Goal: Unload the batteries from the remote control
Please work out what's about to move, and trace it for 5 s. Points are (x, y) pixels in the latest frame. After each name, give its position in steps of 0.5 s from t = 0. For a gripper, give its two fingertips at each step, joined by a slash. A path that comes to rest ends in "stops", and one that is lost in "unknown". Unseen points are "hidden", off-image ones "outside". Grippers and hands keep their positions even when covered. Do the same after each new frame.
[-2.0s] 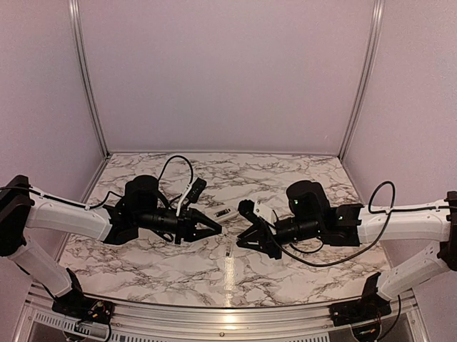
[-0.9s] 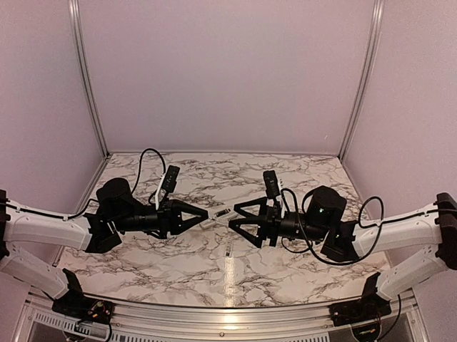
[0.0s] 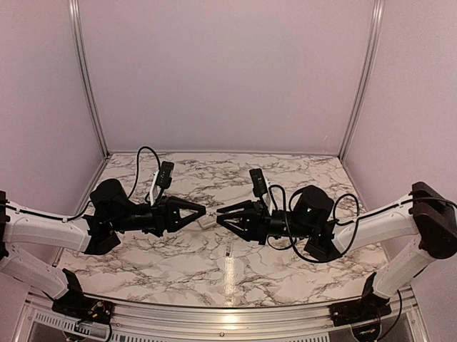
thin clear-handled screwdriver: (200, 207) (201, 210) (201, 210) (202, 211) (223, 203) (253, 205) (269, 209) (272, 212) (273, 214) stops
robot's left gripper: (205, 210)/(205, 211) (206, 213)/(206, 214) (206, 213)/(206, 214) (207, 211)/(207, 216) (197, 199)/(207, 211) (187, 192)/(209, 203) (194, 204)/(212, 223) (202, 203)/(215, 221) (203, 213)/(213, 230) (205, 213)/(214, 228) (206, 215)/(213, 227)
robot's right gripper: (218, 219)/(218, 213) (212, 218)/(213, 214) (211, 218)/(211, 216) (211, 219)/(211, 217) (232, 208)/(234, 206) (262, 207)/(264, 206) (274, 213)/(276, 212) (278, 217)/(280, 215) (279, 219)/(281, 217) stops

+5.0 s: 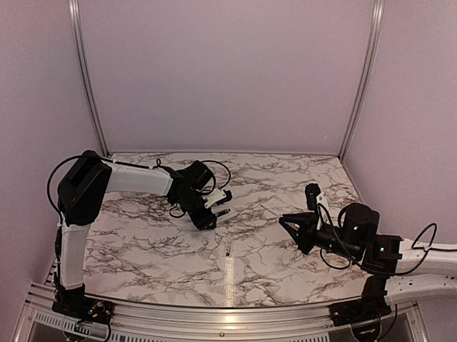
white remote control: (218, 217) (218, 217) (221, 223) (222, 226) (224, 231) (228, 237) (228, 239) (225, 242) stops
thin clear-handled screwdriver: (276, 214) (276, 214) (278, 212) (268, 218) (256, 225) (252, 231) (249, 233) (243, 235) (239, 232) stops
small black battery: (222, 212) (223, 212) (224, 217) (225, 220) (227, 225) (231, 231) (231, 234) (228, 238) (226, 236) stops
small black battery: (224, 214) (224, 214) (226, 219) (227, 222) (229, 227) (232, 233) (233, 236) (229, 240) stops
robot's left gripper: (206, 215)/(213, 227) (207, 216)/(213, 227) (208, 221)/(214, 233) (208, 226)/(215, 239) (212, 230)/(220, 243) (217, 235)/(224, 249) (215, 236)/(222, 250) (212, 239)/(219, 253) (209, 237)/(216, 251) stops
robot's right gripper: (281, 219)/(283, 217) (281, 219)/(283, 217) (283, 217)/(285, 215) (277, 216)/(279, 215) (259, 227)/(261, 226) (255, 231)/(257, 230) (252, 234)/(254, 232) (246, 236)/(248, 234) (241, 232)/(243, 231) stops

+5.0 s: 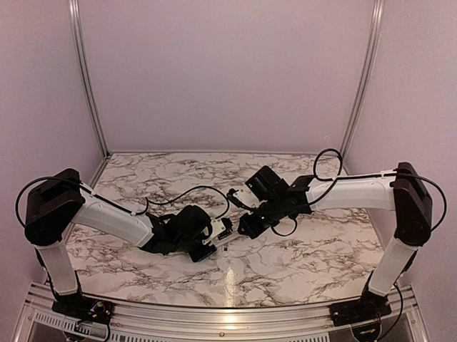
thin clear-handled screwdriver: (238, 232) (240, 234) (239, 233) (237, 229) (237, 231) (237, 234) (240, 238) (243, 241) (244, 243) (245, 244) (241, 237)
robot's right gripper: (240, 232)/(242, 230) (243, 235)/(246, 234) (242, 234)/(244, 233) (239, 229)/(241, 228) (238, 232)/(240, 231) (239, 236)/(241, 234) (241, 241)/(244, 239) (246, 245)/(248, 243) (246, 246)/(248, 244) (247, 246)/(249, 244) (241, 240)/(243, 237)

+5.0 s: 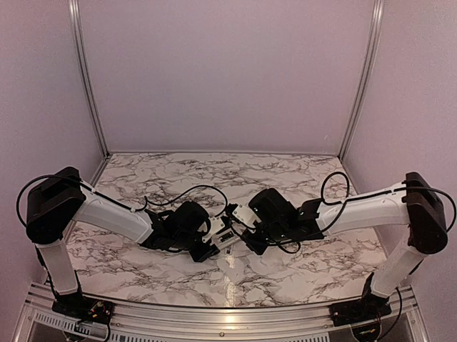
white remote control: (224, 241) (224, 241) (222, 247) (223, 255) (225, 253) (227, 243) (225, 233) (224, 228) (223, 229) (223, 234) (223, 240)
thin clear-handled screwdriver: (241, 237) (242, 238) (242, 243) (236, 248) (231, 245) (240, 229) (255, 216) (262, 215) (261, 220) (260, 226) (259, 233)
white battery cover: (228, 248) (228, 248) (228, 253) (227, 258) stops
small black battery: (226, 236) (226, 236) (226, 241) (223, 248) hidden hidden hidden hidden hidden hidden hidden
small black battery: (227, 238) (228, 238) (226, 243) (227, 250) (231, 248) (234, 238) (230, 228) (229, 223) (229, 224) (228, 230) (228, 235)
robot's left gripper: (211, 240)/(219, 252) (211, 240)/(218, 252) (211, 245)/(218, 257) (214, 251)/(219, 263) (221, 248)/(225, 261) (221, 242)/(226, 255) (216, 230)/(224, 244) (212, 224)/(221, 238) (208, 222)/(216, 236) (207, 227)/(214, 241) (210, 232)/(218, 251)
robot's right gripper: (241, 239)/(243, 237) (241, 238)/(243, 235) (245, 247)/(247, 244) (241, 253)/(242, 250) (233, 245)/(234, 243) (240, 234)/(242, 232) (259, 220)/(262, 218) (268, 221)/(270, 219) (256, 225)/(259, 223) (248, 226)/(251, 224) (261, 234)/(264, 232)

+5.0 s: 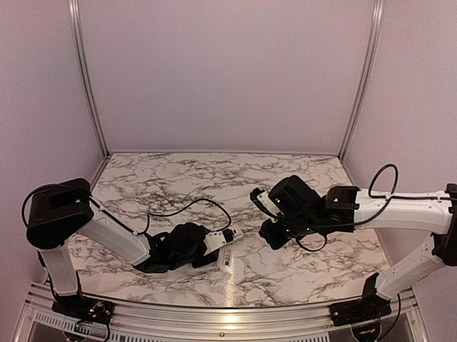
white remote control: (222, 239) (224, 240) (224, 241) (224, 241) (224, 241) (223, 240) (221, 236) (218, 230) stops
thin clear-handled screwdriver: (258, 232) (268, 229) (278, 224) (275, 227) (275, 228) (274, 229) (271, 228) (256, 230) (243, 230) (238, 226) (238, 226)
small black battery: (228, 235) (230, 237) (230, 238) (230, 238) (230, 238) (229, 237) (227, 232) (225, 225) stops
robot's left gripper: (210, 232)/(218, 250) (214, 225)/(227, 253) (219, 210)/(227, 238) (214, 224)/(220, 247) (216, 232)/(220, 250) (216, 235)/(219, 247) (212, 231)/(216, 246) (206, 224)/(213, 239) stops
robot's right gripper: (260, 234)/(263, 232) (274, 228)/(277, 227) (281, 227)/(283, 225) (279, 230)/(281, 228) (278, 231)/(281, 229) (278, 231)/(280, 230) (275, 230)/(278, 228) (259, 231)/(261, 229) (244, 236)/(246, 234) (239, 228)/(242, 226) (240, 227)/(242, 226)

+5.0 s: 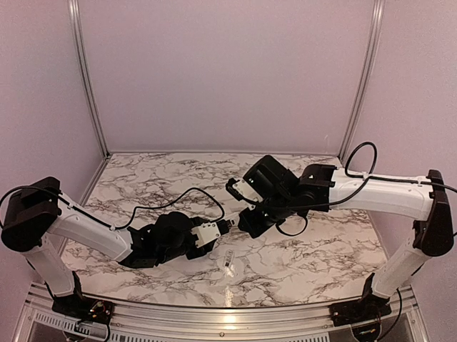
white remote control: (221, 227) (221, 230) (222, 235) (222, 236) (223, 234) (224, 231) (224, 228) (224, 227) (225, 223) (217, 213) (192, 209)
thin clear-handled screwdriver: (238, 226) (235, 227) (230, 230) (231, 232) (240, 233) (243, 231) (241, 230) (241, 229) (244, 224) (264, 213) (276, 210)
small black battery: (227, 224) hidden hidden hidden (230, 229) (229, 227) (234, 270) (239, 289) stops
robot's left gripper: (209, 222)/(215, 238) (208, 224)/(214, 240) (208, 229)/(213, 245) (207, 230)/(213, 246) (211, 228)/(217, 244) (212, 227)/(219, 243) (214, 223)/(221, 239) (214, 223)/(222, 239) (217, 220)/(225, 235) (213, 208)/(224, 221) (179, 208)/(194, 215)
robot's right gripper: (240, 227)/(242, 226) (238, 228)/(241, 226) (236, 233)/(238, 231) (236, 234)/(239, 232) (244, 234)/(247, 232) (246, 233)/(249, 231) (245, 230)/(248, 229) (244, 231)/(246, 230) (246, 224)/(248, 223) (268, 211)/(271, 210) (280, 214)/(283, 213)

